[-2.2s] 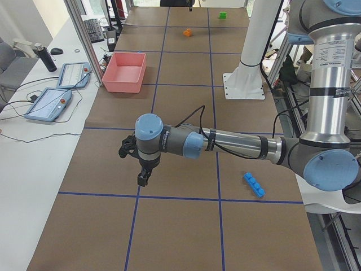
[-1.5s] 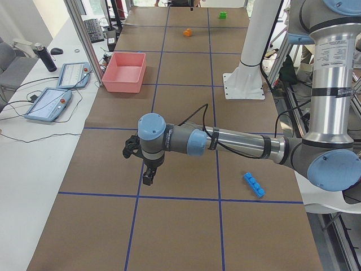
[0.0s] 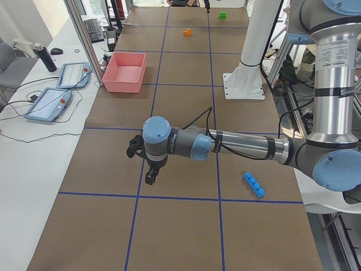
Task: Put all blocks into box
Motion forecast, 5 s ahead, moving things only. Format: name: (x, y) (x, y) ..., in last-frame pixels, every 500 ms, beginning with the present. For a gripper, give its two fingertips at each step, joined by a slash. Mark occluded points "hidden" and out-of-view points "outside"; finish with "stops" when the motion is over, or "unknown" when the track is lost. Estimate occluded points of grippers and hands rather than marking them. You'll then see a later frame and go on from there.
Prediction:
green block: (223, 15) (223, 15) (220, 15) (214, 16) (207, 16) (190, 18) (166, 21) (145, 27) (135, 43) (129, 57) (131, 69)
robot's left gripper: (152, 181)/(161, 163) (152, 181)/(162, 163) (153, 180)/(163, 163) (156, 177)/(167, 160) (168, 181)/(177, 163) (183, 175)/(190, 158) (195, 166)/(205, 153) (214, 170)/(226, 160) (226, 176)/(239, 168) (234, 177)/(247, 169) (240, 180)/(253, 172)
robot's right gripper: (208, 14)/(206, 9) (217, 16)/(215, 11) (223, 17)/(222, 13) (225, 18)/(224, 15) (213, 18)/(212, 17) (186, 15)/(186, 14) (164, 15)/(164, 14) (145, 27)/(146, 26) (130, 46)/(132, 44) (130, 59)/(132, 56) (129, 59)/(133, 55)

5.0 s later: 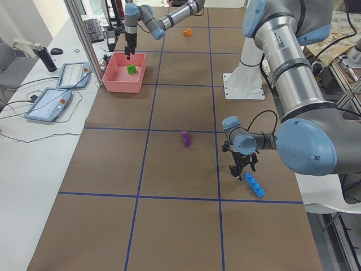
long blue block: (254, 185) (254, 183) (255, 182) (240, 168) (187, 123) (150, 93) (126, 71) (121, 65) (126, 69) (131, 74) (134, 76)
orange block: (187, 33) (187, 33) (187, 33) (187, 33) (187, 33) (187, 33) (187, 33) (187, 33) (186, 34) (185, 34) (174, 38)
robot's left gripper: (241, 180)/(253, 172) (246, 182)/(257, 174) (249, 180)/(255, 176) (232, 161)/(236, 157) (184, 123)/(187, 120) (143, 90)/(146, 87) (119, 68)/(121, 64) (115, 59)/(116, 55) (117, 61)/(119, 57) (121, 63)/(124, 56) (134, 88)/(142, 79)
robot's right gripper: (129, 59)/(133, 55) (128, 53)/(133, 49) (141, 44)/(145, 40) (154, 40)/(157, 36) (166, 34)/(169, 29) (179, 31)/(182, 27) (183, 31)/(187, 27) (184, 34)/(188, 30) (186, 35)/(190, 31) (187, 36)/(188, 34) (170, 38)/(172, 37)

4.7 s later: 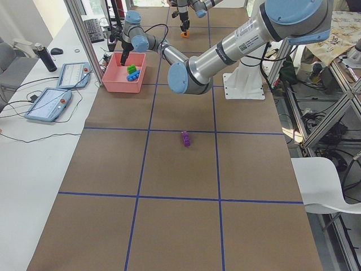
orange block: (185, 34) (163, 41) (142, 48) (124, 58) (118, 72) stops
purple block: (186, 138) (186, 138) (186, 138) (186, 138) (186, 138) (186, 138) (186, 138) (184, 133) (172, 111) (161, 95) (149, 82)
robot's left gripper: (125, 71)/(130, 62) (143, 104)/(152, 97) (161, 130)/(174, 124) (178, 142)/(191, 136) (180, 135)/(193, 131) (175, 136)/(189, 133) (177, 141)/(189, 138) (180, 129)/(185, 127) (168, 107)/(172, 105) (162, 102)/(166, 99) (148, 84)/(151, 81)
robot's right gripper: (183, 37)/(184, 35) (157, 39)/(159, 37) (133, 48)/(136, 46) (125, 57)/(129, 56) (122, 58)/(131, 55) (123, 58)/(131, 54) (120, 47)/(129, 45) (127, 46)/(134, 42) (134, 53)/(140, 48) (136, 56)/(142, 51) (138, 58)/(143, 54)

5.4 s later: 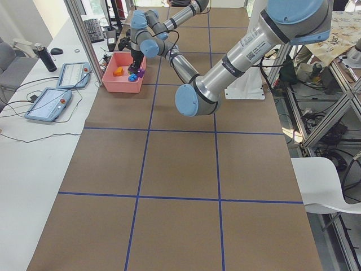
purple block: (139, 72) (125, 69) hidden hidden hidden hidden hidden hidden hidden hidden hidden
robot's left gripper: (131, 71)/(133, 67) (119, 68)/(121, 64) (118, 70)/(122, 60) (115, 76)/(120, 64) (111, 117)/(120, 104) (118, 160)/(128, 145) (119, 185)/(129, 167) (130, 197)/(137, 177) (127, 195)/(132, 174) (130, 196)/(136, 176) (131, 201)/(138, 181)
robot's right gripper: (137, 55)/(140, 54) (127, 44)/(130, 42) (126, 50)/(129, 49) (127, 53)/(135, 50) (135, 36)/(143, 34) (153, 16)/(158, 15) (172, 13)/(174, 10) (178, 13)/(179, 9) (180, 12)/(180, 9) (181, 13)/(181, 9) (178, 8)/(177, 3)

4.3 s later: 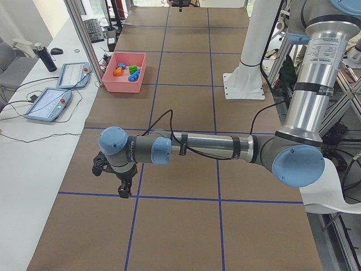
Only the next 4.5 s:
robot's left gripper: (129, 194)/(135, 174) (130, 202)/(137, 182) (134, 201)/(141, 181) (138, 202)/(145, 182) (136, 198)/(142, 178) (138, 195)/(142, 175) stops
robot's right gripper: (181, 13)/(181, 9) (179, 10)/(178, 6) (179, 5)/outside stops

